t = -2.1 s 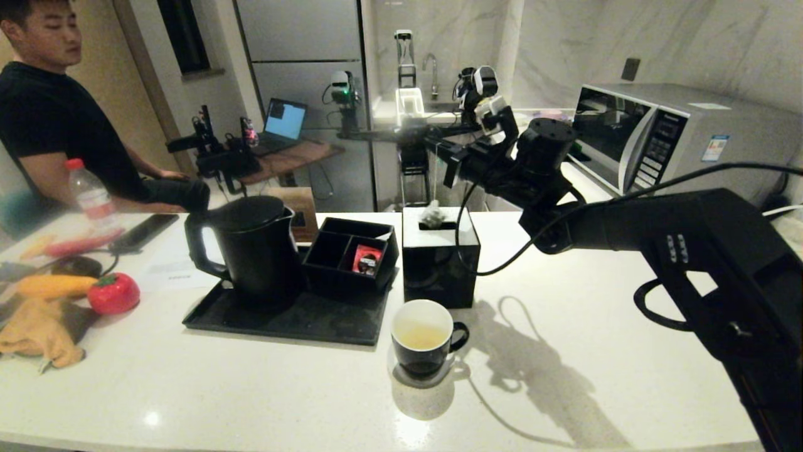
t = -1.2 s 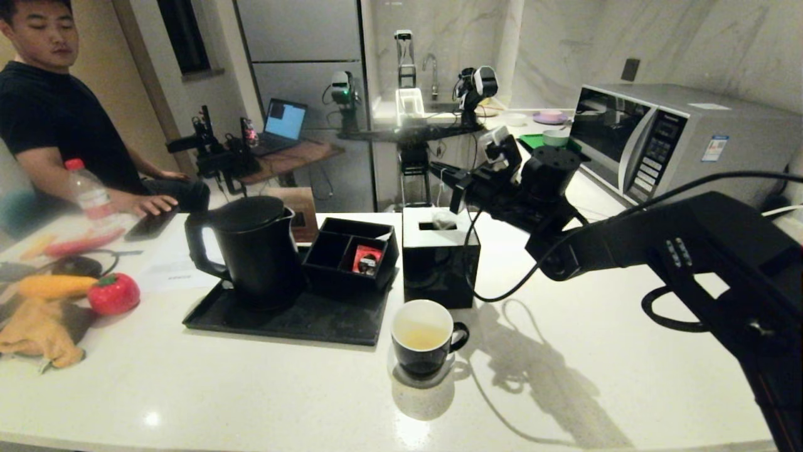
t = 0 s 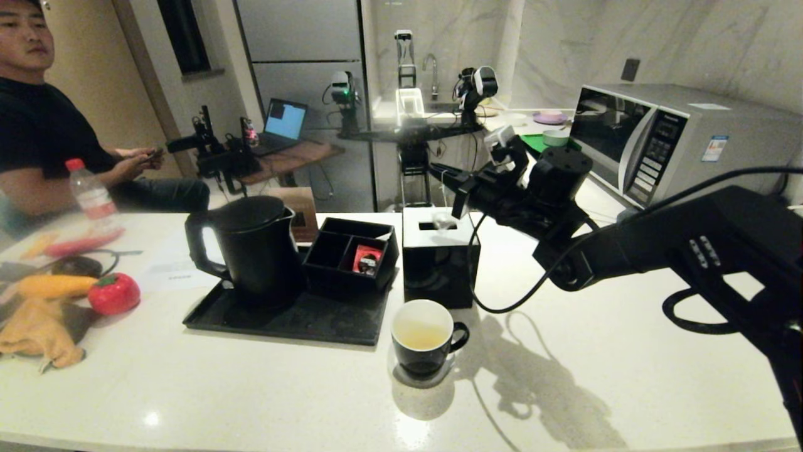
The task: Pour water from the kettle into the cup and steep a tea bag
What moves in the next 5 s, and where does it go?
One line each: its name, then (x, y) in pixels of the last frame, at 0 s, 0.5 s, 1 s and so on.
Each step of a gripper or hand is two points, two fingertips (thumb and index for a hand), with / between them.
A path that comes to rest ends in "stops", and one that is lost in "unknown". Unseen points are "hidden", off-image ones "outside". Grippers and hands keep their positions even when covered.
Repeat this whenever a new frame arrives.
black smartphone: (151, 157) (144, 157) (141, 159) (155, 178) (167, 195) (179, 206) (183, 206) (187, 206) (182, 204) stops
human hand on the left: (149, 153)/(161, 156) (143, 156)/(154, 158) (139, 159)/(149, 162) (158, 175)/(169, 177) (156, 189)/(163, 194) (144, 198)/(150, 206) (141, 198)/(147, 208) (142, 200)/(148, 208) (145, 201)/(152, 208) (152, 204)/(161, 208) (153, 204)/(164, 207)
human hand on the right: (146, 149)/(158, 152) (142, 146)/(153, 151) (139, 148)/(149, 154) (158, 169)/(169, 174) (169, 184)/(176, 191) (179, 194)/(183, 202) stops
robot's right gripper: (432, 164)/(433, 163) (423, 165)/(424, 165) (430, 165)/(431, 165) (435, 179)/(436, 179) (439, 184)/(440, 183) (441, 189)/(442, 188) (447, 189)/(448, 188) (450, 190)/(451, 190) (458, 187)/(459, 186) (468, 185)/(469, 185) (463, 190)/(474, 183)

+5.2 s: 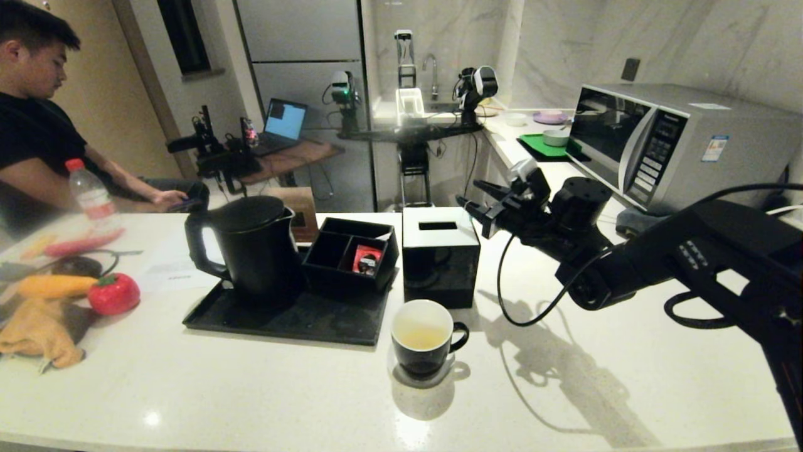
green tea bag tag: (463, 198) (465, 206) (479, 207) (484, 214) (486, 229) (479, 239) (442, 232) stops
black smartphone: (179, 203) (183, 202) (158, 189) (129, 186) hidden hidden hidden hidden (65, 223) stops
human hand on the left: (153, 203)/(164, 207) (159, 202)/(170, 204) (150, 189)/(162, 190) (99, 199)/(109, 205) (67, 216)/(70, 226) (70, 225)/(65, 240) (63, 228)/(58, 242) (56, 230)/(53, 243) (48, 233)/(46, 247) (54, 230)/(54, 243) (63, 229)/(64, 239)
human hand on the right: (181, 193)/(186, 200) (180, 192)/(186, 199) (167, 186)/(176, 194) (161, 190)/(170, 203) (163, 193)/(172, 205) (163, 194)/(172, 206) (165, 197)/(175, 208) stops
robot's right gripper: (459, 193)/(478, 180) (459, 200)/(489, 176) (474, 198)/(508, 169) (478, 209)/(512, 177) (478, 222)/(512, 189) (478, 236)/(511, 203) (478, 247)/(510, 214) (485, 247)/(507, 224) (510, 250)/(511, 249) (513, 245)/(514, 245) (485, 206)/(486, 206)

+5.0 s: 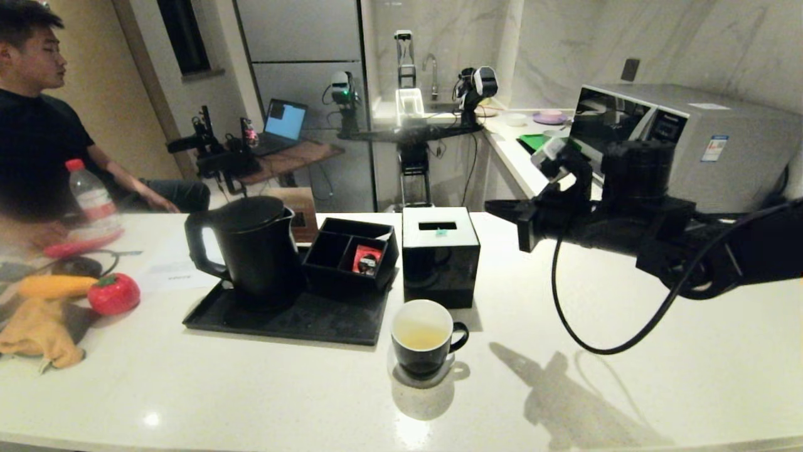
human hand on the left: (63, 229)/(64, 239) (76, 213)/(82, 222) (115, 173)/(128, 178) (118, 172)/(131, 176) (120, 175)/(133, 179) (124, 177)/(137, 181) (127, 180)/(141, 183) stops
human hand on the right: (167, 200)/(177, 210) (152, 188)/(163, 197) (120, 163)/(132, 169) (114, 165)/(127, 171) (119, 169)/(131, 175) (125, 172)/(137, 179) (130, 176)/(143, 183) stops
robot's right gripper: (485, 206)/(486, 206) (453, 212)/(453, 211) (452, 229)/(453, 229) (449, 232)/(450, 231) (446, 236)/(446, 235) (440, 236)/(440, 235) (438, 234)/(438, 233) (435, 231)/(436, 230) (431, 224)/(432, 223) (435, 220)/(436, 219) (445, 208)/(446, 208)

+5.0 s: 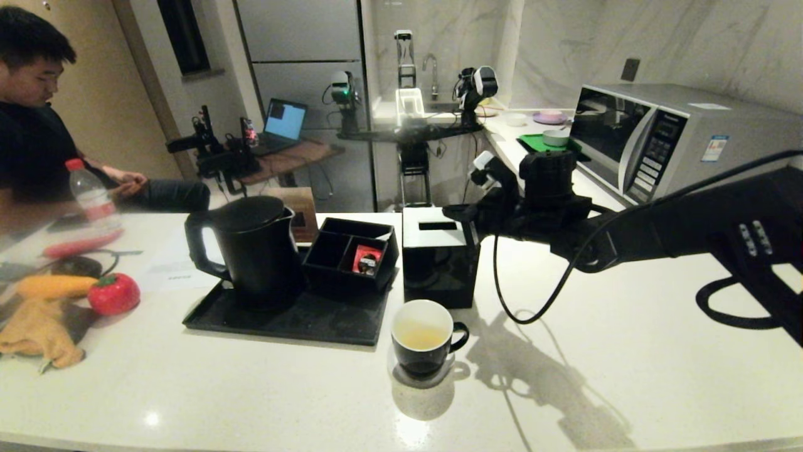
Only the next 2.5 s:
robot's right gripper: (445, 208)/(446, 208) (476, 206)/(476, 206) (576, 221)/(577, 221) (724, 278)/(726, 278) outside outside

